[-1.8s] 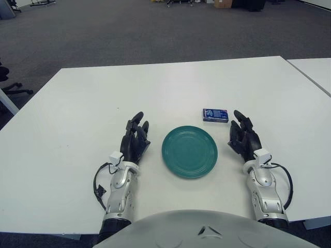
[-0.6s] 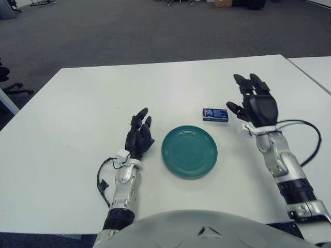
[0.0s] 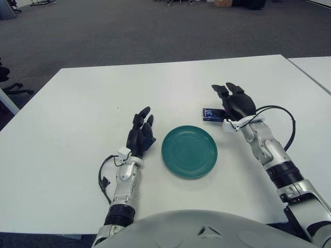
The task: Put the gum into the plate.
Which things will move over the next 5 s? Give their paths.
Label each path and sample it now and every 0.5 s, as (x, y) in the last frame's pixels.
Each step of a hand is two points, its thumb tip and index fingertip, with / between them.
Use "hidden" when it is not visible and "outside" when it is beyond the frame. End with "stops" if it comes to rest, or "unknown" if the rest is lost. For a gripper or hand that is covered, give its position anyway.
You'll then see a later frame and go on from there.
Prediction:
blue gum pack: (215, 115) (215, 115) (215, 115) (216, 112) (218, 110) (221, 110) (223, 113) (218, 103) (217, 82) (210, 94) (199, 114)
right robot hand: (217, 113)/(212, 86) (207, 118)/(206, 94) (208, 125)/(207, 103) (212, 121)/(212, 103) (215, 117)/(216, 101) (219, 118)/(217, 102) (222, 121)/(219, 105) (218, 112)/(215, 96) (216, 93)/(212, 74) (209, 104)/(204, 85) (200, 125)/(192, 106)

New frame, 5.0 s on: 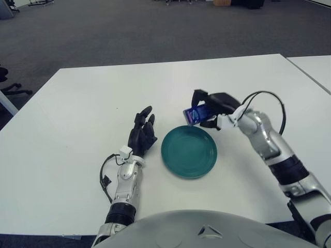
blue gum pack: (199, 114) (192, 127) (187, 136) (185, 139) (183, 143) (182, 145) stops
right robot hand: (200, 125)/(192, 106) (195, 137)/(186, 118) (191, 146)/(180, 125) (189, 149)/(177, 124) (187, 152)/(174, 123) (189, 145)/(177, 115) (200, 123)/(192, 95) (211, 101)/(206, 74) (223, 110)/(219, 92) (230, 115)/(227, 102) (226, 114)/(225, 103)

